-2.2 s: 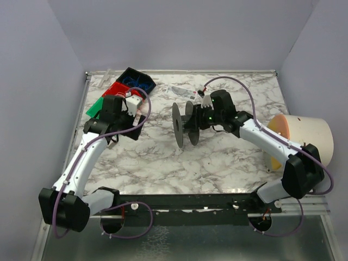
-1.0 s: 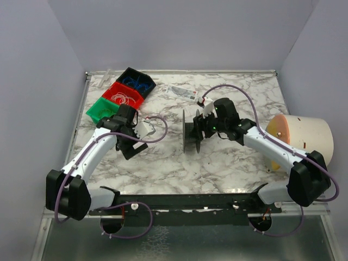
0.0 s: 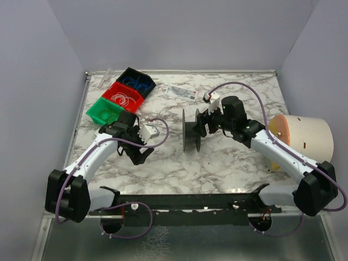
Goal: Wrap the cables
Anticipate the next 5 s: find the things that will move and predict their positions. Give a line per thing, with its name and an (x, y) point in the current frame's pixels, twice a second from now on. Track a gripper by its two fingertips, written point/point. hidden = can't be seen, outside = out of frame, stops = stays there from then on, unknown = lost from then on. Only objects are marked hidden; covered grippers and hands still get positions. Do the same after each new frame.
robot's left gripper: (135, 148)/(144, 163) (133, 140)/(145, 153) (129, 138)/(143, 148) (129, 146)/(142, 156) (134, 150)/(138, 153) (137, 134)/(138, 135) (125, 127)/(128, 144) (136, 135)/(132, 149) (138, 151)/(135, 158) (143, 141)/(143, 141) (154, 98)/(154, 98)
robot's right gripper: (194, 128)/(204, 120) (198, 125)/(208, 116) (199, 124)/(209, 115) (201, 122)/(212, 114) (201, 122)/(212, 114) (202, 121)/(213, 112) (203, 120)/(214, 111) (203, 119)/(215, 110) (206, 108)/(219, 97) (208, 116)/(218, 96) (202, 125)/(205, 101)

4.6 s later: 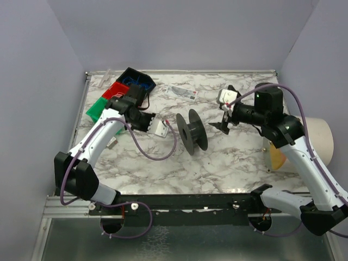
robot's left gripper: (148, 128)/(148, 128) (155, 94)/(155, 94) (162, 88)/(162, 88) (166, 89)/(166, 89) (166, 59)/(172, 83) (163, 51)/(179, 66) (190, 68)/(195, 90) (206, 96)/(200, 117) (207, 100)/(203, 112) (209, 98)/(205, 113) (212, 93)/(207, 113)
robot's right gripper: (209, 122)/(216, 100) (196, 119)/(201, 97) (177, 99)/(184, 83) (170, 92)/(170, 92) (190, 60)/(190, 60) (238, 64)/(238, 64) (235, 79)/(235, 79) stops

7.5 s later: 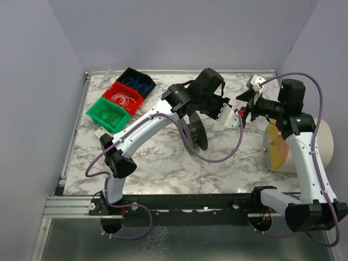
robot's left gripper: (221, 107)/(221, 107) (215, 117)/(215, 117) (218, 121)/(218, 121) (219, 125)/(219, 125) (226, 116)/(213, 132) (208, 84)/(202, 108) (189, 90)/(193, 111) (208, 90)/(219, 104) (216, 96)/(225, 112) (219, 103)/(223, 120) (219, 112)/(219, 112)
robot's right gripper: (226, 116)/(235, 99) (220, 118)/(219, 106) (216, 127)/(213, 113) (212, 125)/(209, 116) (210, 117)/(210, 117) (222, 115)/(222, 115) (223, 109)/(223, 109) (245, 93)/(245, 93) (229, 92)/(229, 92) (218, 97)/(218, 97) (216, 99)/(216, 99)

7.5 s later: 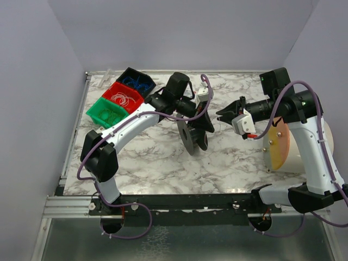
dark grey spool: (192, 132) (192, 132) (192, 132) (192, 132) (192, 132) (190, 128) (188, 124) (185, 120) (182, 114) (183, 114) (185, 118)
thin white cable: (206, 134) (205, 129) (204, 124) (204, 126) (203, 129) (205, 126) (207, 123) hidden hidden hidden hidden
robot's left gripper: (215, 131)/(215, 131) (215, 130)/(215, 132) (206, 101)/(206, 118) (177, 80)/(183, 100) (179, 110)/(173, 129) (189, 120)/(184, 129) (182, 130)/(182, 130) (174, 115)/(174, 115) (169, 116)/(169, 116) (173, 120)/(173, 120) (176, 123)/(176, 123)
robot's right gripper: (217, 118)/(216, 114) (214, 120)/(214, 120) (216, 104)/(216, 104) (214, 111)/(214, 111) (221, 112)/(221, 112) (220, 118)/(220, 118) (221, 118)/(221, 118) (223, 113)/(223, 113) (214, 114)/(214, 114) (209, 120)/(209, 120) (205, 130)/(205, 130)

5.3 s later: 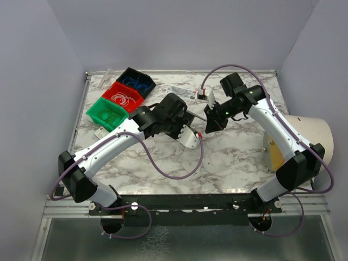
dark grey spool: (185, 119) (185, 121) (185, 124) (184, 125) (183, 125) (182, 125) (181, 125) (181, 126) (181, 127) (183, 125) (185, 122)
robot's left gripper: (177, 125)/(177, 125) (179, 127)/(179, 127) (179, 130)/(179, 130) (181, 132)/(181, 132) (179, 134)/(179, 134) (178, 136)/(178, 136) (180, 136)/(180, 136) (186, 137)/(186, 137) (179, 135)/(179, 135) (183, 127)/(180, 134) (187, 119)/(184, 129)
robot's right gripper: (206, 132)/(206, 132) (208, 138)/(208, 138) (208, 142)/(208, 142) (206, 146)/(206, 146) (203, 143)/(203, 143) (201, 143)/(201, 143) (200, 134)/(200, 134) (202, 132)/(202, 132) (212, 130)/(212, 130) (209, 130)/(209, 130) (207, 131)/(207, 131)

